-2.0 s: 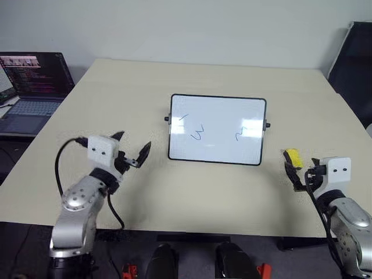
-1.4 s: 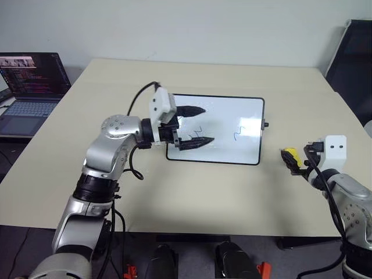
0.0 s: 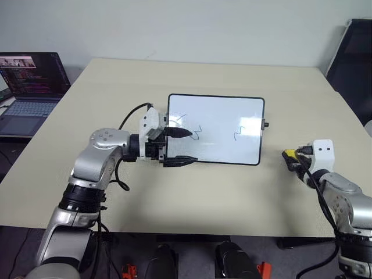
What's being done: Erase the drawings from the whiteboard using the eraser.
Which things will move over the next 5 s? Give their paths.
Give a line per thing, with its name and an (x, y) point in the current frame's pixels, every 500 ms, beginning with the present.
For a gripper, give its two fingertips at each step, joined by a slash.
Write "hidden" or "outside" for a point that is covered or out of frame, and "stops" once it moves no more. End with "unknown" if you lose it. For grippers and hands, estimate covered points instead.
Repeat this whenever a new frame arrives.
yellow and black eraser: (292, 159) (270, 151) (247, 144) (241, 135) (250, 127) (251, 126) (250, 128) (243, 144) (240, 149) (236, 155) (223, 147)
left gripper: (193, 134)/(198, 159) (187, 134)/(194, 158) (184, 133)/(192, 156) (182, 134)/(190, 155) (183, 135)/(190, 156) (183, 136)/(190, 158) (183, 137)/(191, 159) (181, 139)/(190, 161) (163, 137)/(178, 154) (145, 135)/(165, 148) (137, 134)/(158, 146)
right gripper: (282, 153)/(298, 150) (261, 149)/(274, 144) (242, 146)/(251, 139) (236, 138)/(245, 131) (245, 131)/(253, 123) (245, 129)/(254, 122) (244, 131)/(253, 124) (238, 147)/(246, 139) (231, 150)/(241, 144) (223, 153)/(237, 149) (211, 147)/(224, 141)

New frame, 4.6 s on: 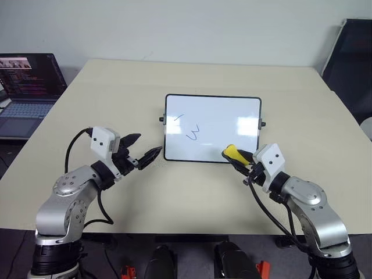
yellow and black eraser: (235, 156) (219, 142) (204, 131) (196, 138) (194, 142) (201, 132) (204, 129) (207, 131) (218, 140) (228, 154) (213, 139)
left gripper: (141, 134)/(163, 146) (137, 134)/(158, 146) (139, 134)/(159, 148) (140, 138)/(159, 152) (140, 141)/(159, 155) (142, 142)/(160, 156) (143, 142)/(160, 157) (142, 145)/(158, 160) (141, 145)/(157, 160) (145, 137)/(162, 152) (148, 131)/(166, 147)
right gripper: (222, 153)/(236, 150) (209, 143)/(220, 136) (198, 134)/(206, 125) (193, 143)/(197, 133) (192, 146)/(194, 136) (198, 137)/(201, 128) (201, 134)/(205, 124) (203, 135)/(209, 125) (209, 141)/(220, 134) (215, 152)/(229, 148) (201, 138)/(214, 134)

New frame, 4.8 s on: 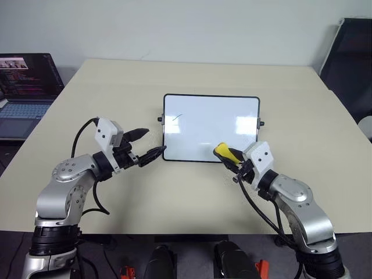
yellow and black eraser: (227, 154) (192, 117) (181, 130) (180, 117) (189, 109) (198, 120) (240, 135) (284, 157) (287, 157) (290, 157) hidden
left gripper: (149, 130)/(167, 146) (147, 132)/(165, 148) (145, 136)/(162, 152) (145, 137)/(161, 153) (146, 137)/(163, 153) (157, 132)/(173, 151) (189, 132)/(200, 156) (220, 135)/(224, 163) (217, 130)/(223, 156) (213, 125)/(223, 149) (189, 120)/(205, 138)
right gripper: (213, 152)/(227, 148) (183, 118)/(195, 112) (177, 134)/(181, 124) (177, 122)/(181, 113) (185, 113)/(189, 104) (191, 123)/(200, 115) (229, 133)/(243, 129) (272, 151)/(289, 149) (273, 146)/(294, 144) (274, 140)/(299, 138) (263, 146)/(289, 144)

